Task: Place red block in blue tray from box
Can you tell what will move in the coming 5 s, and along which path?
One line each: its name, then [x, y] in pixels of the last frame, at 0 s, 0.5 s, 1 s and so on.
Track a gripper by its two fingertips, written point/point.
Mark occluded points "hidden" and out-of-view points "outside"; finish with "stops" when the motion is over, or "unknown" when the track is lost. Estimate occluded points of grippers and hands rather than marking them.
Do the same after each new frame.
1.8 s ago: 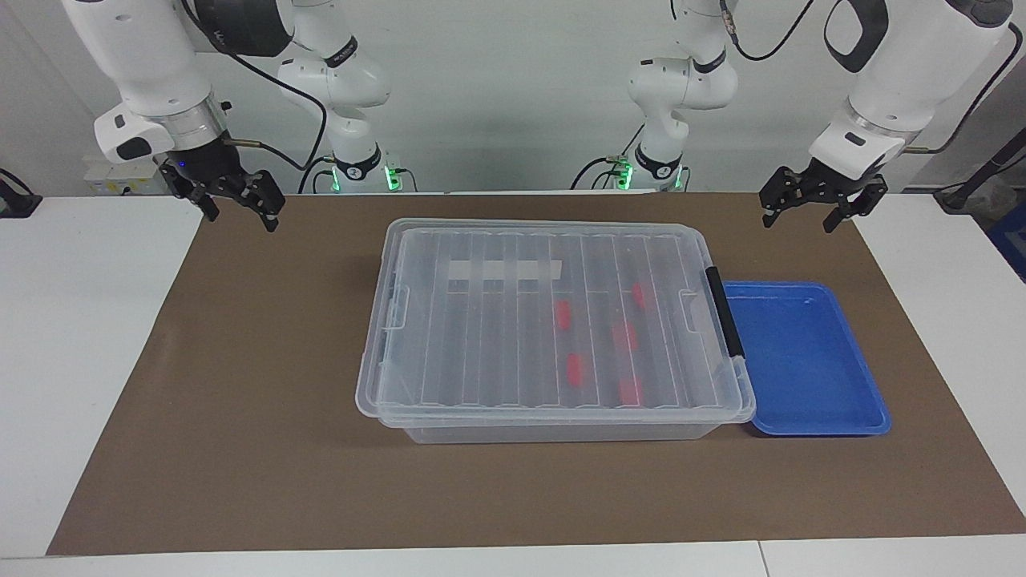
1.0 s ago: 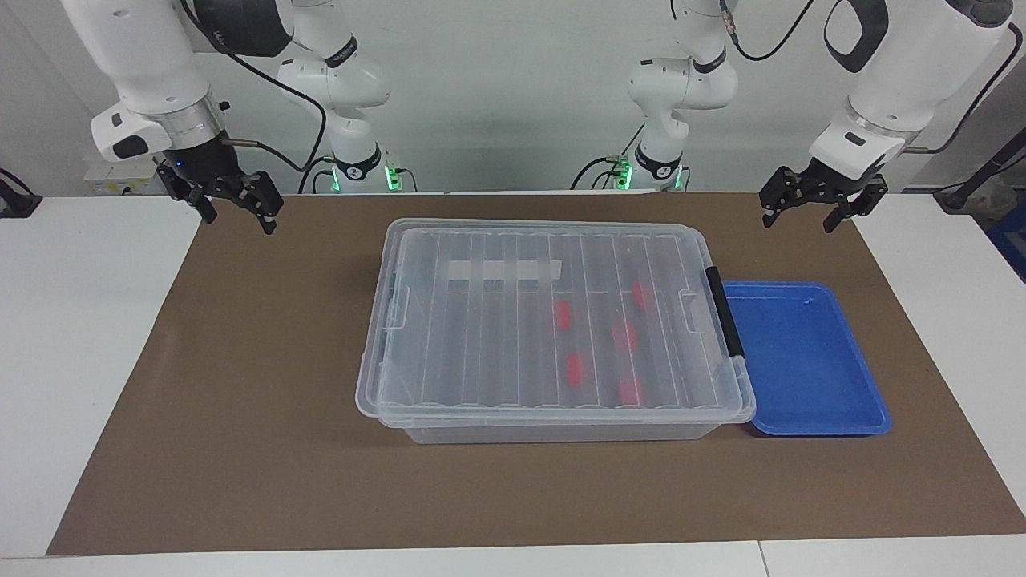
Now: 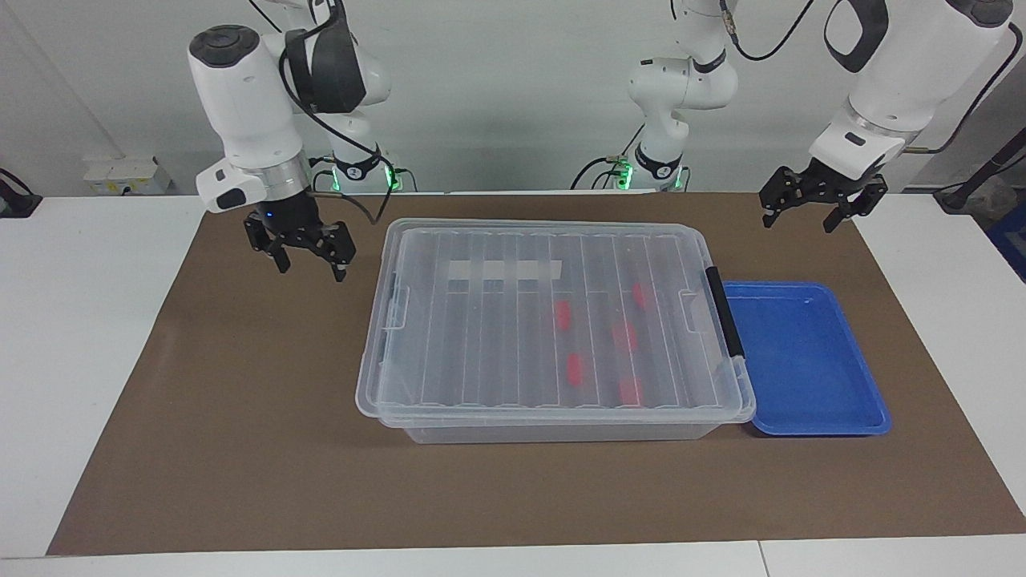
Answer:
clear plastic box lid: [548, 321] [548, 321] [548, 321] [515, 321] [470, 321] [434, 321] [422, 321] stops
robot's left gripper: [771, 223]/[827, 226] [771, 223]/[827, 226] [771, 223]/[827, 226] [771, 223]/[827, 226] [752, 245]/[802, 236] [685, 281]/[733, 270] [643, 320]/[685, 306] [613, 330]/[647, 315] [614, 334]/[643, 321] [608, 339]/[637, 327] [615, 337]/[628, 332]
robot's right gripper: [284, 268]/[336, 276] [339, 289]/[388, 296] [346, 290]/[393, 294] [314, 292]/[362, 295] [263, 291]/[313, 291] [222, 291]/[274, 288] [214, 287]/[267, 286] [249, 261]/[303, 266] [261, 234]/[315, 244] [250, 220]/[305, 232] [245, 219]/[298, 232]

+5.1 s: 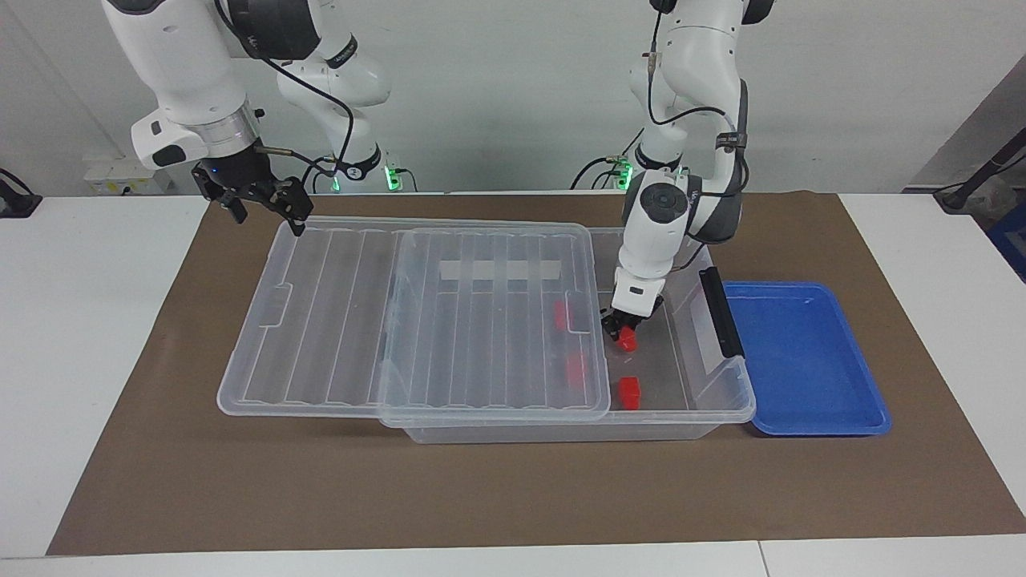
clear plastic box lid: [422, 321] [422, 321] [422, 321] [422, 321] [422, 321] [422, 321] [443, 321] [483, 321] [529, 321] [546, 321] [551, 321]
red block: [627, 337] [659, 321] [717, 276] [827, 236] [831, 268] [800, 313] [790, 338] stops
robot's left gripper: [616, 337]/[629, 332] [647, 320]/[661, 313] [708, 269]/[725, 262] [816, 227]/[835, 225] [823, 258]/[841, 258] [793, 303]/[810, 303] [782, 335]/[798, 335] [780, 338]/[803, 338] [778, 319]/[818, 320] [789, 266]/[838, 269] [784, 230]/[837, 235]
robot's right gripper: [244, 219]/[298, 231] [247, 219]/[302, 228] [252, 228]/[288, 234] [230, 267]/[230, 268] [219, 289]/[219, 289] [235, 301]/[236, 301] [263, 302]/[263, 302] [311, 296]/[312, 296] [358, 289]/[358, 289] [372, 286]/[372, 286] [377, 285]/[378, 285]

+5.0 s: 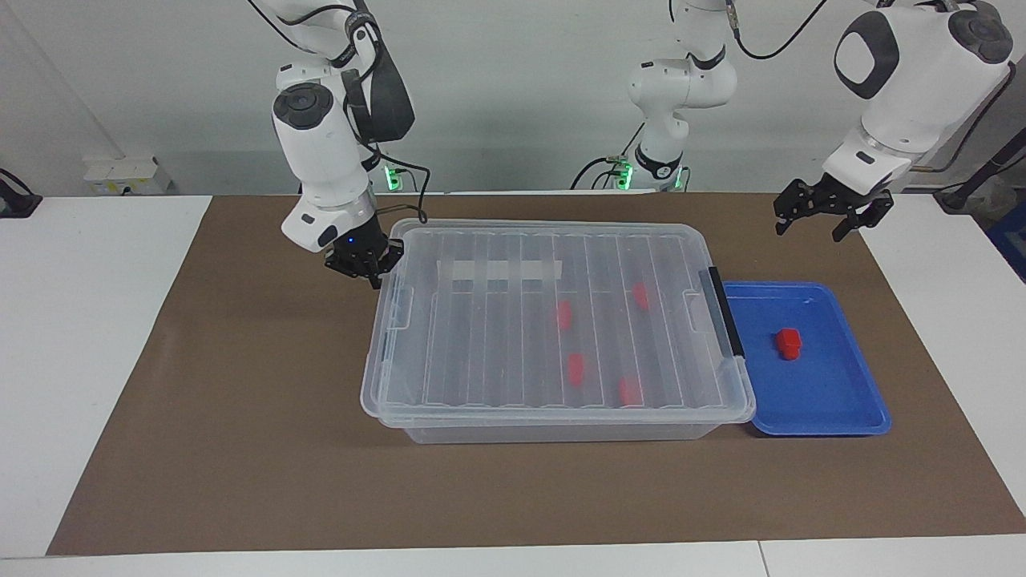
robot's left gripper: [784, 231]/[837, 236] [782, 217]/[835, 222] [782, 209]/[835, 214] [765, 212]/[819, 215] [757, 221]/[810, 223] [778, 220]/[829, 220] stops
robot's right gripper: [377, 285]/[377, 285] [356, 281]/[356, 281] [280, 265]/[306, 268] [214, 229]/[268, 238] [221, 225]/[275, 235] [229, 224]/[283, 234] [234, 224]/[288, 233] stops

